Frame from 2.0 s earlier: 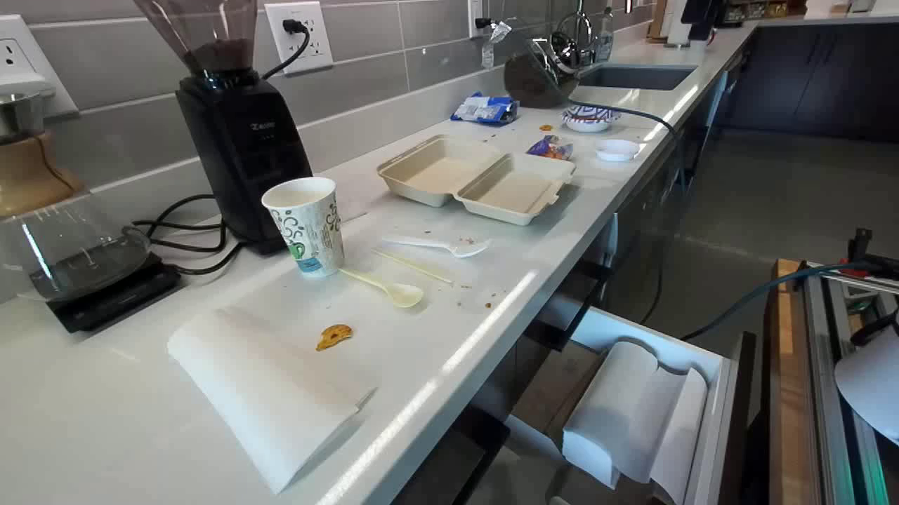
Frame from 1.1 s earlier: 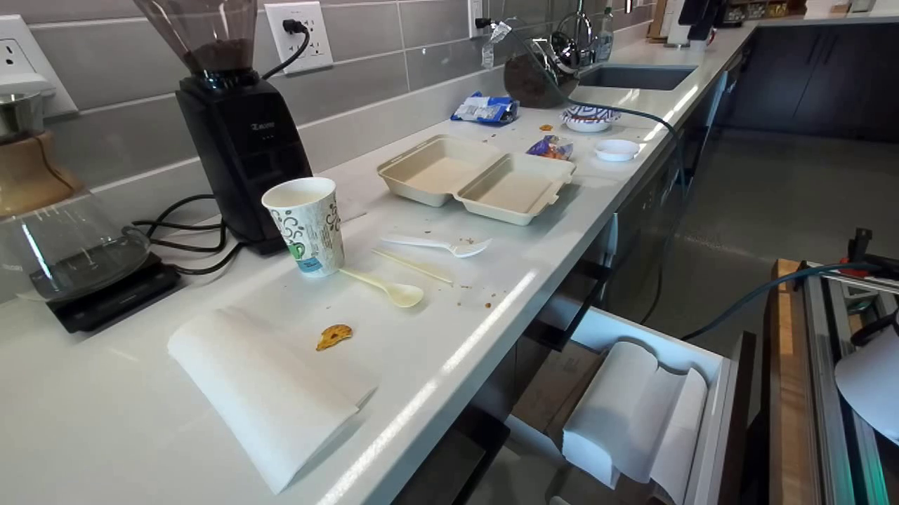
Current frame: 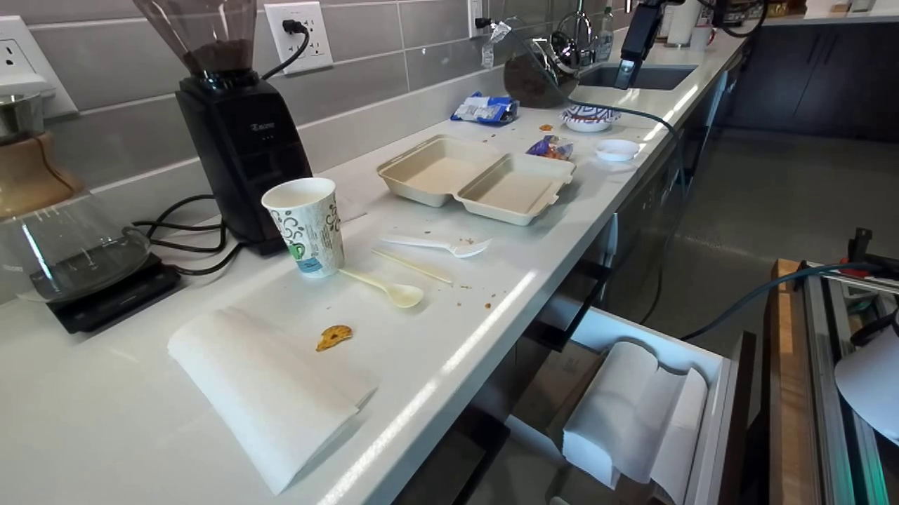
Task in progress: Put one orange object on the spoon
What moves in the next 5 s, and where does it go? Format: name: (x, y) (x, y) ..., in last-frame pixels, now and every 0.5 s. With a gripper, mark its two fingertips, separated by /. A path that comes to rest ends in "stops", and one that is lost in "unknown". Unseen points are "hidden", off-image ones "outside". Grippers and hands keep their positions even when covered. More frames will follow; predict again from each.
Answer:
gripper: (627, 84)/(621, 89) (609, 87)/(600, 94) (585, 112)/(577, 121) (551, 140)/(550, 141) (552, 133)/(551, 134) (602, 136)/(602, 136) (603, 125)/(602, 125) (579, 126)/(578, 127) (584, 128)/(583, 128) (582, 129)/(582, 129) (574, 131)/(574, 132)

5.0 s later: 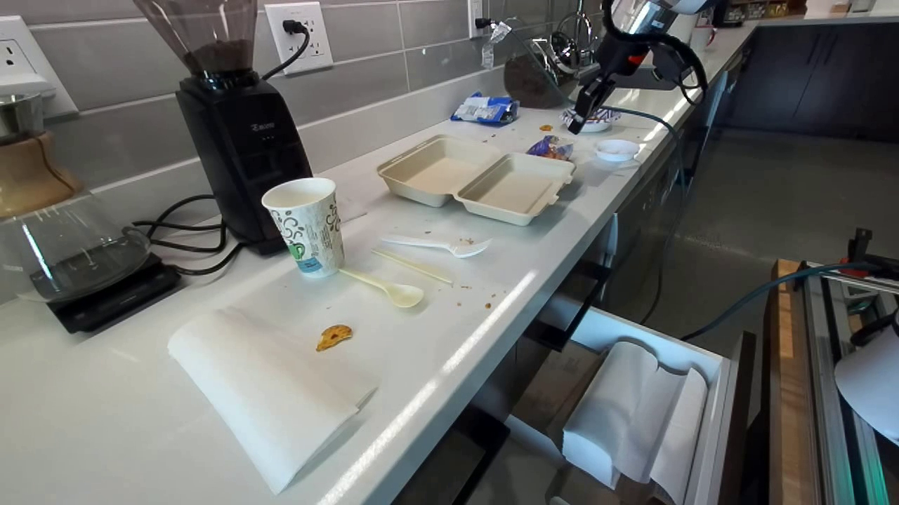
gripper: (574, 131)/(574, 132) (564, 140)/(564, 140) (555, 146)/(555, 146) (551, 153)/(551, 153) (550, 150)/(547, 152) (548, 151)/(543, 153) (550, 149)/(544, 152) (562, 149)/(552, 154) (559, 154)/(556, 156) (565, 153)/(562, 155) (563, 143)/(561, 144)

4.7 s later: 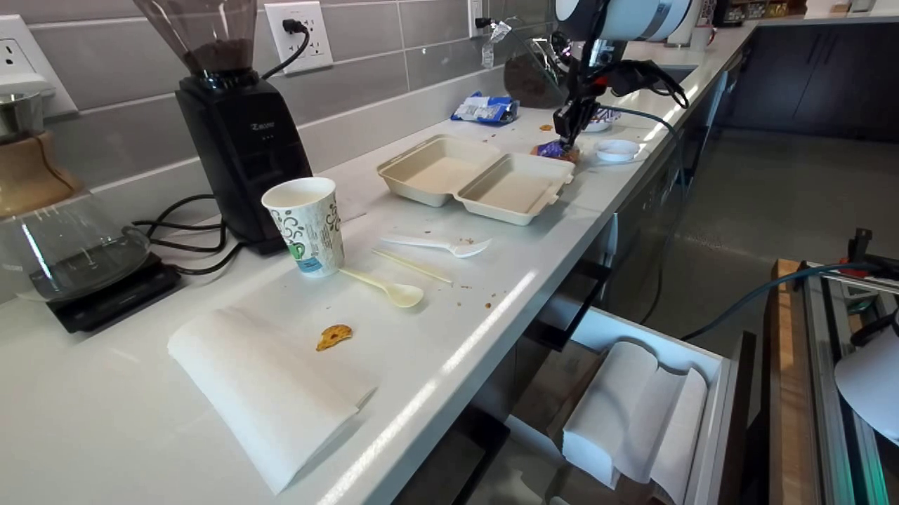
orange baby carrot: (569, 150) (570, 142) (572, 133) (566, 123) (529, 107) (493, 93) (479, 93) (462, 101) (444, 120) (426, 139) (426, 178)
gripper: (566, 150)/(564, 151) (563, 138)/(560, 139) (566, 139)/(564, 140) (573, 120)/(571, 121) (546, 97)/(544, 98) (486, 88)/(485, 89) (477, 85)/(476, 86) (446, 93)/(446, 94) (417, 127)/(418, 129) (415, 136)/(417, 137) (401, 182)/(404, 184)

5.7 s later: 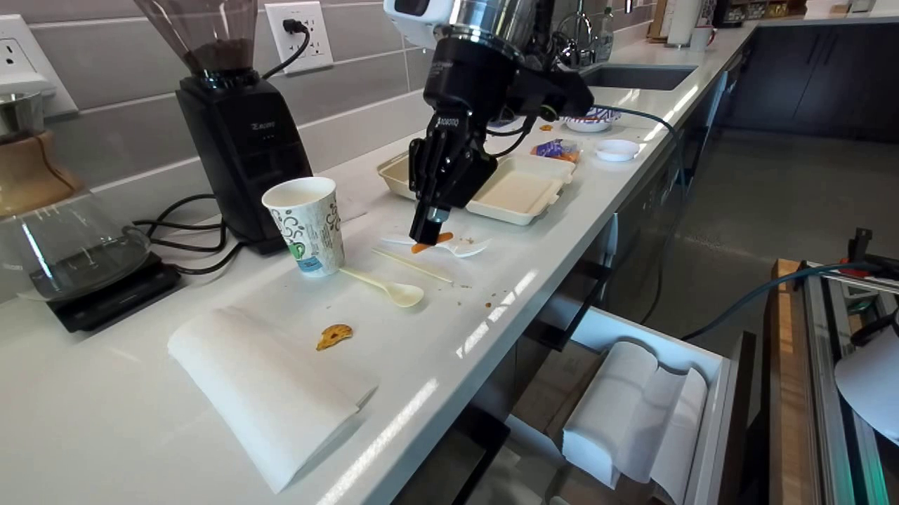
orange baby carrot: (431, 243) (427, 253) (423, 261) (411, 270) (401, 279) stops
gripper: (422, 240)/(426, 242) (417, 251)/(420, 254) (413, 259)/(416, 262) (401, 268)/(404, 272) (391, 276)/(394, 280) (392, 284)/(394, 288) stops

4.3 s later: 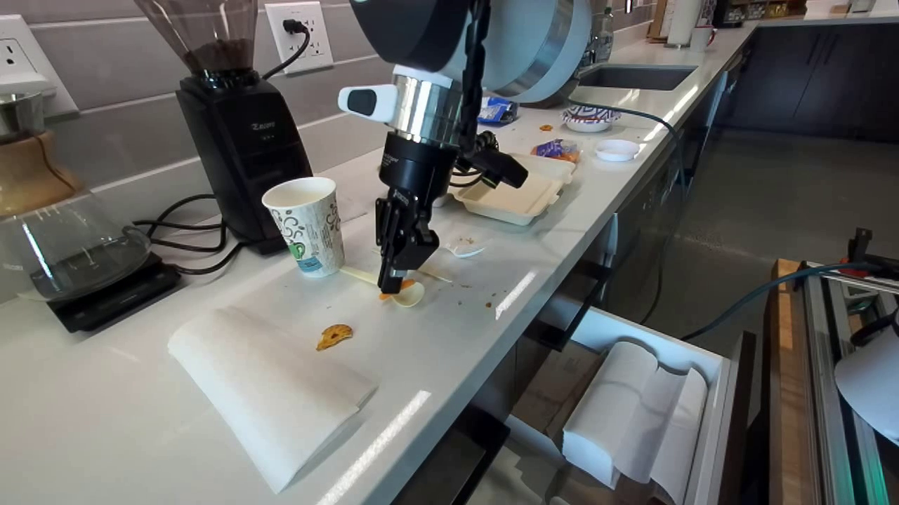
orange baby carrot: (398, 289) (396, 285) (403, 286) (409, 285) (413, 282) stops
gripper: (388, 287)/(390, 290) (388, 284)/(390, 287) (391, 284)/(394, 287) (401, 283)/(403, 286) (403, 278)/(406, 281) (409, 280)/(412, 283) (405, 273)/(417, 287) (395, 244)/(420, 275) (393, 228)/(418, 260) (423, 221)/(440, 247) (461, 198)/(471, 219)

